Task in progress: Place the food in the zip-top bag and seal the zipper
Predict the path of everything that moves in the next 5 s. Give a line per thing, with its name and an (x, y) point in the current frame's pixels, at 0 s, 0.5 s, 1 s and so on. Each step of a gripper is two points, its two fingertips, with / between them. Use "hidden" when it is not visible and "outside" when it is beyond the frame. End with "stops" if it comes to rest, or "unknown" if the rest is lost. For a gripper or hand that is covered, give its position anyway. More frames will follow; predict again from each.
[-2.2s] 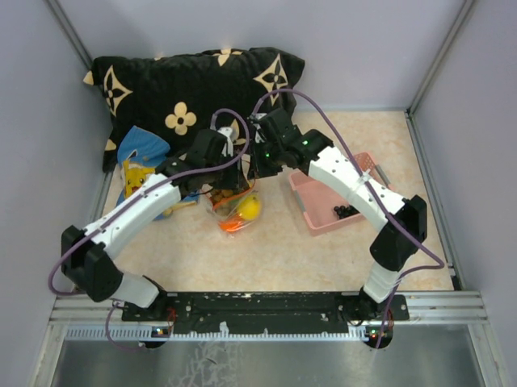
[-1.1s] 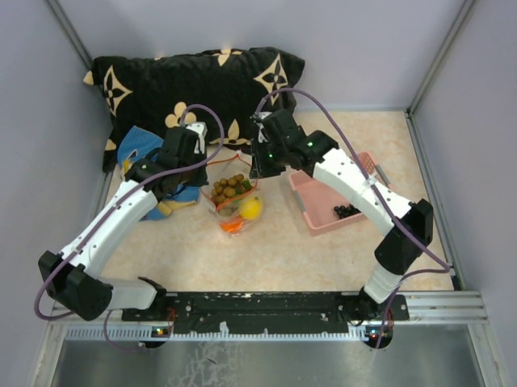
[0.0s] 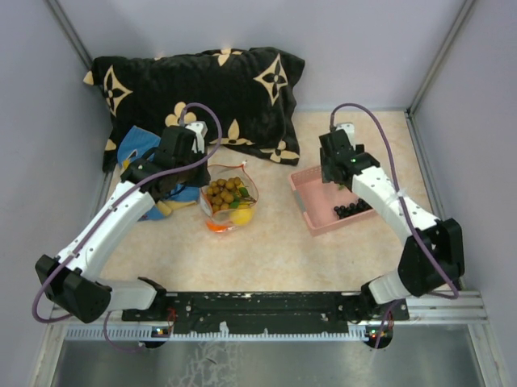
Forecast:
red cherry bunch with green leaves: (343, 176) hidden hidden hidden hidden hidden (252, 169) (240, 186) (244, 193) stops
robot's left gripper: (209, 178)/(209, 178) (210, 178)/(210, 178) (211, 177)/(211, 177) (212, 176)/(212, 176) (213, 175)/(213, 175) (216, 173)/(216, 173) stops
robot's right gripper: (334, 175)/(356, 173) (335, 180)/(353, 176) (341, 178)/(354, 174) (348, 173)/(348, 172) (346, 165)/(346, 164) (296, 150)/(297, 150) (249, 160)/(250, 159) (237, 181)/(238, 181) (233, 184)/(244, 174) (263, 174)/(279, 167) (310, 191)/(334, 189)

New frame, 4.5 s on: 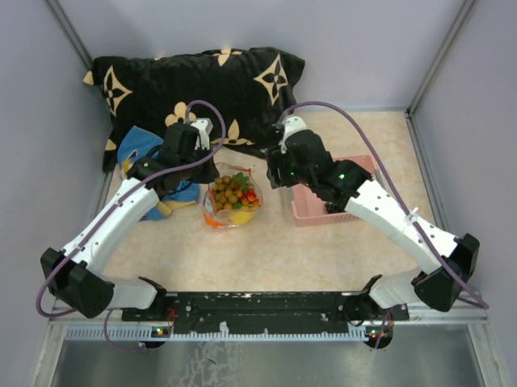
black grape bunch: (346, 206) (346, 206) (346, 206) (347, 206) (347, 203) (331, 189) (306, 165) (255, 164) (229, 182) (227, 195) (228, 198)
robot's right gripper: (268, 174)/(286, 168) (312, 194)/(335, 192) (320, 211)/(343, 205) (329, 211)/(343, 208) (333, 201)/(334, 201) (331, 174)/(332, 174) (303, 146)/(304, 146) (249, 150)/(251, 150) (223, 171)/(224, 171) (222, 180)/(224, 179) (230, 181)/(245, 177)

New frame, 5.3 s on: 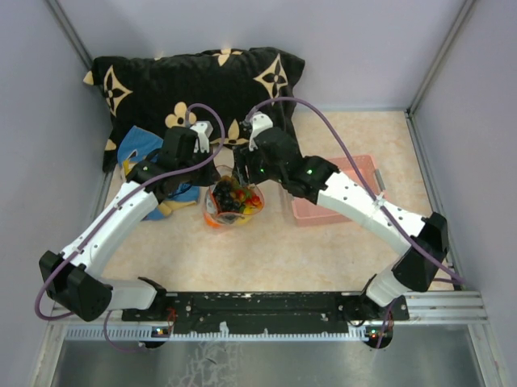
clear zip-top bag with orange zipper: (233, 198) (233, 198) (243, 195) (249, 193) (251, 191) (252, 190) (239, 194) (235, 200) (235, 204) stops
red cherry bunch with green leaves: (248, 193) (247, 191) (250, 185) (253, 181) (254, 178) (254, 177) (249, 183) (248, 190) (248, 196) (249, 198) (250, 200)
black grape bunch: (225, 198) (225, 197) (231, 199) (236, 199) (238, 195) (238, 194) (224, 193) (221, 196) (222, 199) (223, 199) (226, 197)
yellow lemon: (241, 215) (242, 215) (262, 206) (272, 201) (272, 200) (273, 201) (246, 215) (239, 223) (237, 228) stops
orange persimmon: (216, 219) (216, 219) (242, 217) (255, 216) (256, 215) (256, 215) (223, 222) (216, 227) (214, 229) (212, 228) (216, 225)
brown longan bunch: (229, 193) (230, 193) (241, 189) (247, 187) (249, 186) (250, 185) (240, 192) (236, 196) (235, 199) stops
robot's left gripper: (220, 177)/(220, 177) (220, 177)/(220, 177) (211, 176)/(224, 177) (209, 198)/(227, 198) (221, 223)/(235, 224) (228, 209)/(234, 210) (218, 191)/(218, 191) (212, 199)/(212, 199) stops
robot's right gripper: (234, 173)/(249, 166) (259, 187)/(262, 185) (256, 169)/(257, 169) (258, 169)/(259, 169) (259, 165)/(260, 165) (260, 164)/(260, 164) (269, 172)/(269, 172) (277, 167)/(290, 160) (277, 189)/(284, 170) (267, 193)/(268, 176) (267, 193)/(267, 192)

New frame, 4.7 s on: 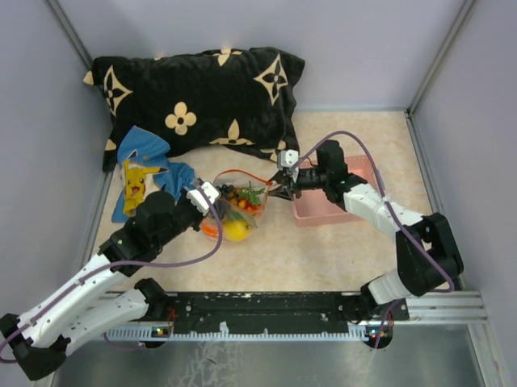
clear zip-top bag with orange zipper: (235, 205) (238, 206) (243, 209) (245, 204) (246, 204) (247, 205) (247, 206) (245, 209) stops
red cherry bunch with green leaves: (249, 198) (251, 202) (253, 209) (257, 210) (260, 209) (260, 210) stops
black grape bunch: (224, 198) (227, 196) (229, 196) (234, 194) (239, 195) (238, 197) (236, 198) (229, 202) stops
orange persimmon: (212, 228) (219, 223) (226, 222) stops
orange peach: hidden (255, 215) (266, 217) (268, 216) (269, 216) (269, 216) (269, 217) (267, 223) stops
robot's left gripper: (214, 199)/(214, 199) (208, 199)/(208, 199) (196, 192)/(196, 192) (195, 169)/(211, 184) (247, 175)/(255, 197) (264, 190)/(268, 201) (266, 197)/(266, 197) (256, 197)/(256, 197) (258, 196)/(258, 196) (254, 190)/(256, 197) (260, 180)/(263, 198)
robot's right gripper: (266, 192)/(266, 184) (270, 193)/(270, 191) (270, 197)/(270, 195) (267, 192)/(268, 191) (268, 193)/(269, 191) (267, 193)/(268, 191) (266, 198)/(268, 191) (268, 201)/(269, 191) (264, 198)/(265, 192) stops

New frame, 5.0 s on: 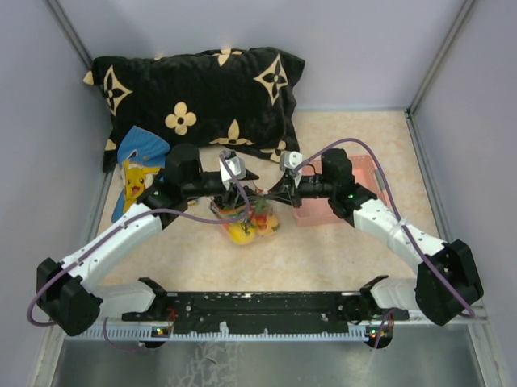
red cherry bunch with green leaves: (258, 213) (258, 214) (258, 213) (260, 211) (260, 210) (259, 209) (260, 206) (259, 208) (259, 208) (260, 205) (262, 201)
black grape bunch: (228, 202) (228, 201) (228, 201) (226, 201) (225, 202) (225, 202) (225, 204) (225, 205) (225, 205) (226, 207) (227, 217)
yellow lemon: (242, 232) (242, 232) (242, 232) (246, 231) (246, 231) (245, 231) (249, 231) (245, 232) (247, 233) (250, 230) (258, 229)
orange persimmon: (229, 222) (229, 222) (229, 222) (231, 223) (231, 223) (231, 224) (234, 225) (232, 225) (233, 226) (237, 227) (243, 233)
orange peach: (267, 224) (267, 224) (267, 223) (269, 217) (269, 216) (269, 217) (272, 216) (271, 221) (271, 220) (272, 213) (274, 210)
robot's left gripper: (259, 179)/(262, 197) (268, 187)/(269, 196) (269, 194)/(269, 194) (261, 190)/(261, 190) (260, 190)/(260, 190) (259, 189)/(259, 189) (254, 187)/(254, 187) (252, 189)/(252, 189) (254, 191)/(254, 191) (252, 187)/(252, 187) (242, 188)/(242, 189)
robot's right gripper: (264, 196)/(264, 195) (264, 196)/(264, 196) (265, 196)/(265, 195) (269, 191)/(269, 191) (265, 196)/(266, 186) (261, 191)/(261, 190) (275, 181)/(275, 181) (270, 195)/(272, 184) (256, 193)/(256, 188) (261, 182)/(261, 181) (271, 175)/(272, 175)

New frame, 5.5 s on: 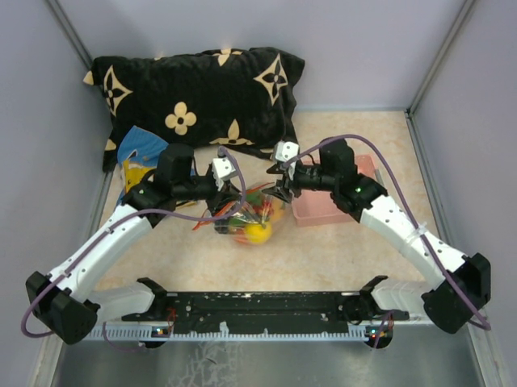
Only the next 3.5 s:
clear zip-top bag with orange zipper: (248, 213) (248, 214) (248, 214) (254, 213) (262, 208) (259, 205) (253, 202) (233, 177)
red cherry bunch with green leaves: (261, 204) (261, 207) (262, 206) (271, 201) (282, 195) (279, 193) (271, 192) hidden
black grape bunch: (227, 220) (228, 220) (228, 221) (235, 217) (246, 212) (243, 210) (234, 206) (207, 179)
yellow lemon: (258, 231) (258, 234) (258, 233) (264, 231) (272, 225) (271, 223) (261, 217) (229, 172)
orange persimmon: (243, 235) (244, 236) (244, 236) (246, 237) (252, 232) (251, 230) (243, 227) (229, 196)
brown longan bunch: (245, 213) (245, 214) (246, 214) (252, 211) (261, 205) (259, 203) (250, 200) (213, 177)
orange peach: (275, 211) (275, 215) (275, 213) (279, 212) (283, 205) (281, 202) (273, 201) (254, 179)
robot's left gripper: (242, 196)/(242, 196) (245, 197)/(245, 198) (245, 197)/(246, 198) (237, 199)/(238, 200) (229, 204)/(229, 204) (216, 205)/(217, 206) (210, 204)/(212, 206) (185, 196)/(204, 199)
robot's right gripper: (262, 190)/(266, 172) (253, 202)/(252, 187) (254, 189)/(254, 189) (271, 180)/(271, 179) (289, 173)/(290, 172) (286, 170)/(286, 170) (274, 172)/(282, 163) (321, 151)/(346, 149)

